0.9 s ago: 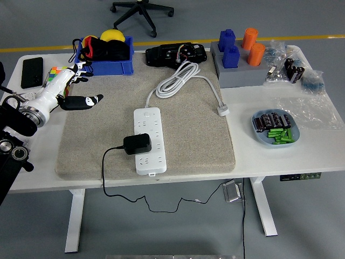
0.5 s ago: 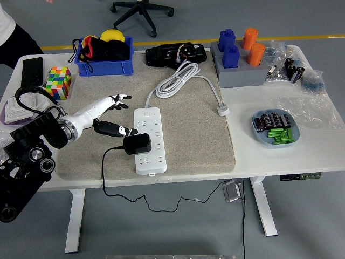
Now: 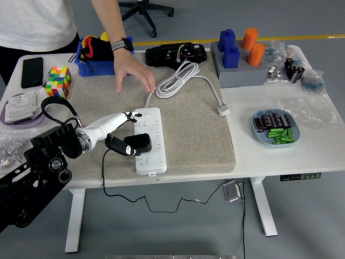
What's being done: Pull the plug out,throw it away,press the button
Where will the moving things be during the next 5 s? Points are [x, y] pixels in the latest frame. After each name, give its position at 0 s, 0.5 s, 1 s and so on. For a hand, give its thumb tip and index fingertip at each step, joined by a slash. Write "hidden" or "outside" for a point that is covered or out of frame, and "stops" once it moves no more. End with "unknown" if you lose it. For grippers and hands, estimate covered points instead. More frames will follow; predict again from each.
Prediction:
black power adapter plug: [137, 144] [137, 144] [138, 143] [137, 139] [125, 126] [112, 128] [104, 130] stops
white and black robot hand: [140, 154]/[141, 115] [140, 154]/[148, 127] [143, 153]/[147, 134] [142, 147]/[145, 127] [131, 133]/[131, 114] [118, 133]/[117, 112] [115, 128]/[111, 98] [133, 118]/[129, 80] [146, 112]/[151, 95] [147, 114]/[155, 112] [142, 113]/[151, 113]
human hand with wristwatch: [118, 91]/[149, 92] [131, 114]/[162, 117] [131, 116]/[163, 117] [131, 117]/[163, 117] [131, 117]/[163, 117] [132, 118]/[163, 117] [132, 117]/[164, 116] [135, 112]/[164, 114] [140, 109]/[163, 114] stops

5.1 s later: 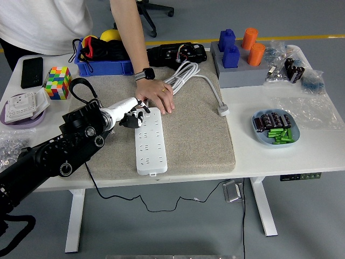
white and black robot hand: [141, 113]/[149, 112] [139, 114]/[149, 115] [133, 102]/[142, 99] [108, 80]/[111, 69] [80, 80]/[63, 55] [62, 79]/[41, 56] [58, 78]/[36, 56] [59, 77]/[36, 55] [61, 76]/[38, 54] stops
human hand with wristwatch: [141, 108]/[163, 113] [140, 108]/[162, 114] [134, 99]/[155, 104] [103, 63]/[124, 65] outside outside outside outside outside outside outside

